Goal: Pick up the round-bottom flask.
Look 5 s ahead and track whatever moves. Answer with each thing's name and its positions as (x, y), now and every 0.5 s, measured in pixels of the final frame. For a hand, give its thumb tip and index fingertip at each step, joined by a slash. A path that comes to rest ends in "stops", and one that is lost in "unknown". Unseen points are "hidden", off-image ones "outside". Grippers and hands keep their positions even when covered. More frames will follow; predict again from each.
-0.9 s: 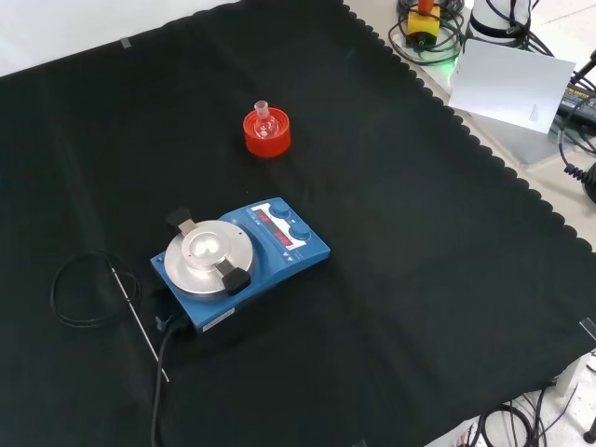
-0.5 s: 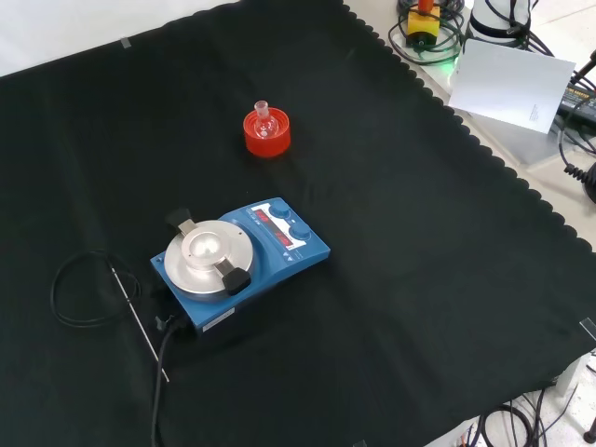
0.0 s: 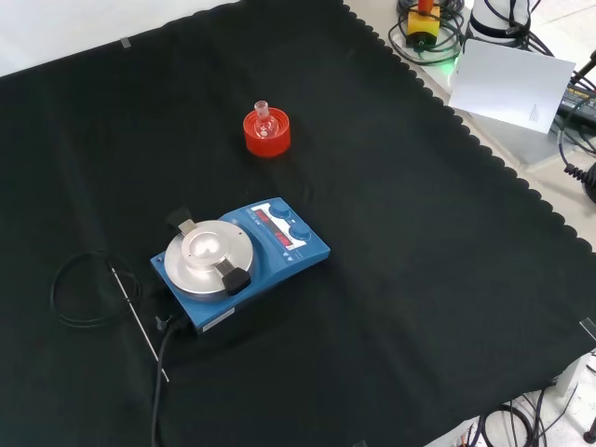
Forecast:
white five-fingered robot hand: outside outside outside (275, 22)/(221, 8) (268, 56)/(212, 42) (275, 75)/(222, 62) (280, 90)/(229, 79) (281, 95)/(233, 86) (281, 102)/(236, 93) (281, 109)/(238, 100) (281, 115)/(241, 107)

